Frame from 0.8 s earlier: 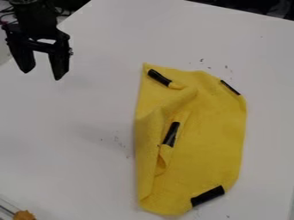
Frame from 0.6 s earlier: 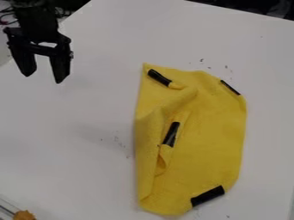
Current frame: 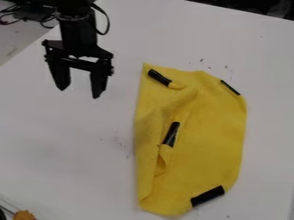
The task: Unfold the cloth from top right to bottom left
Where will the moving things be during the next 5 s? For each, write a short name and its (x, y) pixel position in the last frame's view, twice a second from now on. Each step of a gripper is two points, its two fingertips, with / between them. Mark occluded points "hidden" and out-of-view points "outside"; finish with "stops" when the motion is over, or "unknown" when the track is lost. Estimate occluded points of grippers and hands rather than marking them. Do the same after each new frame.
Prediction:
yellow cloth with black tape: (187, 137) (187, 137) (187, 137) (187, 137) (187, 137) (187, 137) (187, 137) (188, 137) (186, 135) (182, 132) (172, 128)
black robot gripper: (62, 90)/(95, 98) (108, 104)/(142, 115) (142, 121)/(177, 133) (168, 133)/(203, 147) (160, 132)/(192, 143) (160, 136)/(187, 145) (166, 144)/(174, 147) (162, 134)/(168, 136) (147, 125)/(152, 125) (116, 115)/(120, 116) (85, 115)/(89, 115)

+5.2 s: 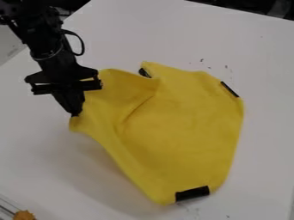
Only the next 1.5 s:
yellow cloth with black tape: (167, 126) (158, 131) (147, 127) (145, 127)
black robot gripper: (73, 115)/(77, 115) (64, 135)/(68, 134) (52, 139)/(57, 138) (43, 131)/(67, 129)

